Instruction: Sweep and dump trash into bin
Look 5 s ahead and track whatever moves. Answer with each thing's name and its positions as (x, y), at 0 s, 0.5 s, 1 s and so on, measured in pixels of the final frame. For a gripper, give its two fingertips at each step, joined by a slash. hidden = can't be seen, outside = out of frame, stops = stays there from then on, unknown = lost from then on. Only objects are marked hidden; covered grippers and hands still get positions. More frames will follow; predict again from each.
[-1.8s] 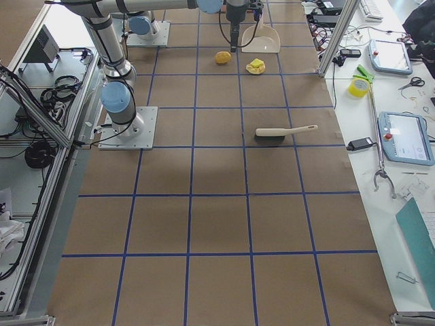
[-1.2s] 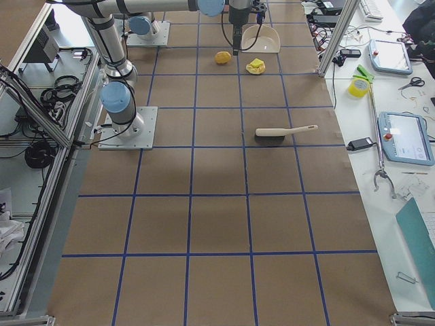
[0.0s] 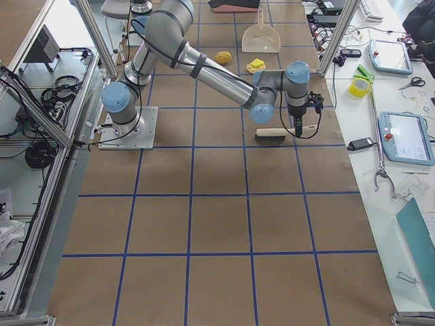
cream hand brush with dark bristles: (279, 134) (279, 134) (279, 134) (279, 131) (279, 118) (278, 105) (273, 89) (267, 77) (264, 71) (261, 63) (260, 53)
robot's left gripper: outside (234, 8)/(248, 10) (244, 10)/(258, 11) (250, 17)/(264, 18) (253, 20)/(267, 20) (256, 21)/(264, 21) stops
robot's right gripper: (296, 123)/(297, 138) (300, 129)/(301, 144) (302, 128)/(303, 141) (302, 131)/(303, 137) (304, 128)/(304, 132) (302, 105)/(302, 109) (294, 85)/(293, 88) (288, 78)/(287, 81) (282, 72)/(281, 75) (282, 67)/(280, 70) (281, 55)/(279, 59)

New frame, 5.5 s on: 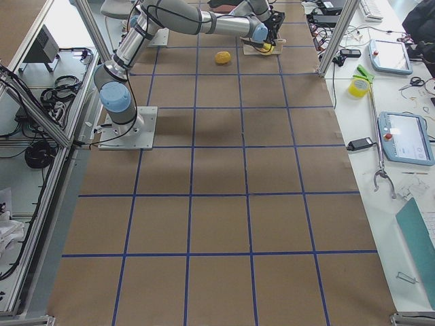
cream hand brush with dark bristles: (259, 43) (250, 50) (241, 57) (232, 63) (225, 65) (223, 61) (222, 60) (222, 60) (225, 58) (231, 54) (236, 50)
beige dustpan: (262, 39) (263, 39) (264, 39) (262, 39) (255, 38) (244, 36) (237, 37) (238, 39) stops
crumpled yellow scrap: (265, 48) (266, 48) (267, 49) (265, 49) (257, 47) (247, 45) (241, 45) (242, 48) hidden hidden hidden
robot's left gripper: (258, 21)/(263, 21) (258, 21)/(263, 21) (259, 21)/(264, 21) (259, 24)/(264, 24) (251, 20)/(256, 20) (242, 16)/(246, 16) (234, 18)/(239, 18) (238, 21)/(243, 21) (235, 24)/(240, 24) stops
robot's right gripper: (276, 44)/(275, 47) (274, 44)/(273, 48) (265, 55)/(263, 58) (249, 71)/(247, 74) (244, 70)/(242, 72) (241, 66)/(238, 68) (240, 65)/(237, 68) (239, 66)/(236, 68) (240, 66)/(238, 69) (247, 61)/(244, 64) (253, 55)/(250, 58)

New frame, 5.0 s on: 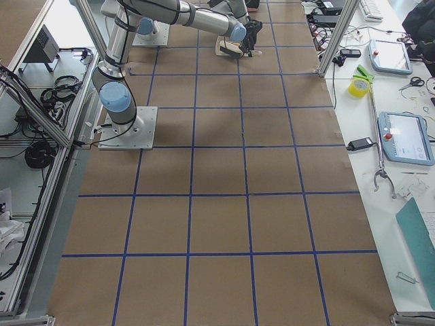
cream hand brush with dark bristles: (236, 50) (235, 48) (235, 46) (239, 58) (247, 75) (258, 100) (269, 124) (272, 127) (275, 129) (275, 132) (276, 134)
beige dustpan: (235, 41) (235, 41) (235, 41) (236, 39) (216, 32) (168, 20) (119, 7) stops
robot's left gripper: (234, 24)/(239, 24) (234, 24)/(239, 24) (235, 24)/(239, 24) (235, 25)/(239, 25) (238, 18)/(243, 18) outside outside outside outside outside outside
robot's right gripper: (253, 55)/(250, 58) (251, 49)/(249, 52) (252, 50)/(250, 53) (260, 59)/(258, 62) (268, 78)/(267, 81) (281, 101)/(281, 104) (292, 121)/(293, 125) (300, 126)/(301, 130) (299, 127)/(300, 131) (297, 129)/(298, 133) (297, 129)/(298, 135)

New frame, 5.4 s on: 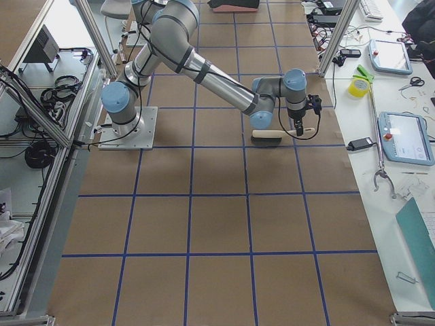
beige dustpan: (116, 8) hidden hidden hidden hidden hidden hidden (258, 33) (259, 35) (260, 37) (261, 39)
robot's left gripper: outside outside outside outside outside outside outside (257, 13)/(262, 13) (259, 22)/(263, 22) stops
robot's right gripper: (297, 124)/(299, 137) (297, 109)/(300, 124) (274, 63)/(279, 78) (252, 33)/(257, 47) (239, 34)/(244, 48) (237, 36)/(242, 50) (236, 39)/(240, 53) stops

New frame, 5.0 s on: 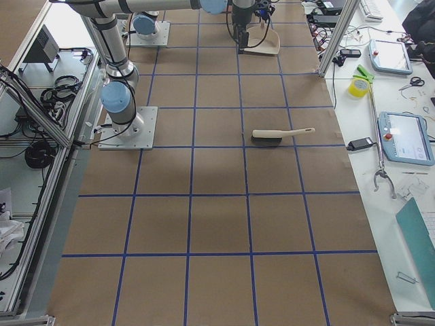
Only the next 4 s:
robot's left gripper: (261, 24)/(265, 24) (260, 23)/(265, 23) (258, 18)/(267, 18) (256, 10)/(269, 12) (253, 0)/(264, 6) outside/(253, 6) outside outside outside

